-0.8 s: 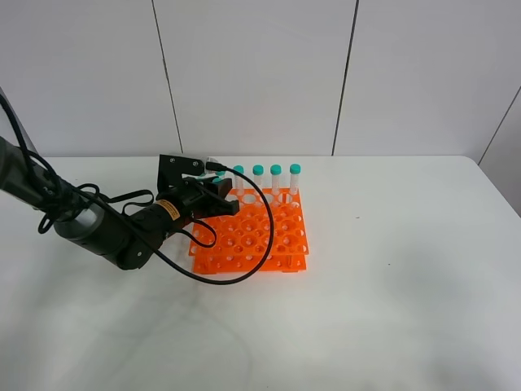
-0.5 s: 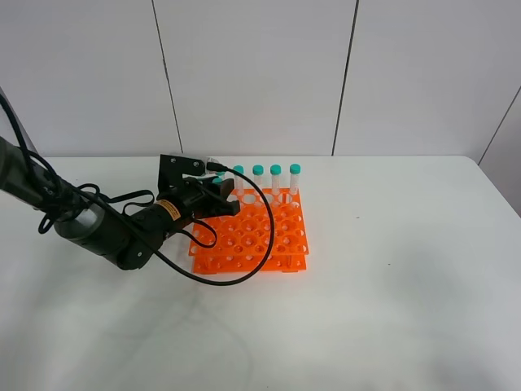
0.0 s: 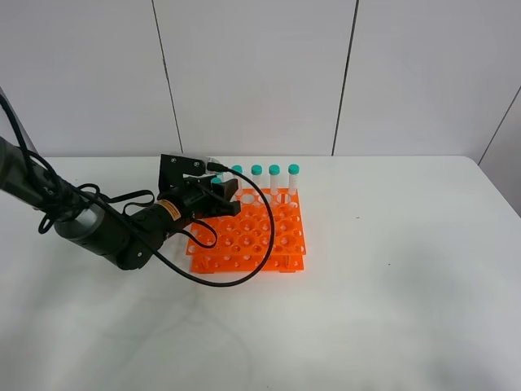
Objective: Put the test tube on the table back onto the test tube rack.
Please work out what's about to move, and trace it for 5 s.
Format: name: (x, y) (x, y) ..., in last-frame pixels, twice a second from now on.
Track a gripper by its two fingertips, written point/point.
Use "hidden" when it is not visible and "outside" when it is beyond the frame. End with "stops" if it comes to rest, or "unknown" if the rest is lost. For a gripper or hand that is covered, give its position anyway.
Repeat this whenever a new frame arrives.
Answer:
black robot gripper: (238, 207)/(236, 184) (238, 207)/(237, 184) (238, 202)/(236, 180) (238, 197)/(236, 175) (234, 173)/(234, 147) (202, 148)/(200, 128) (155, 158)/(149, 148) (117, 180)/(109, 174) (110, 226)/(107, 208) (78, 255)/(73, 237) (28, 280)/(23, 262)

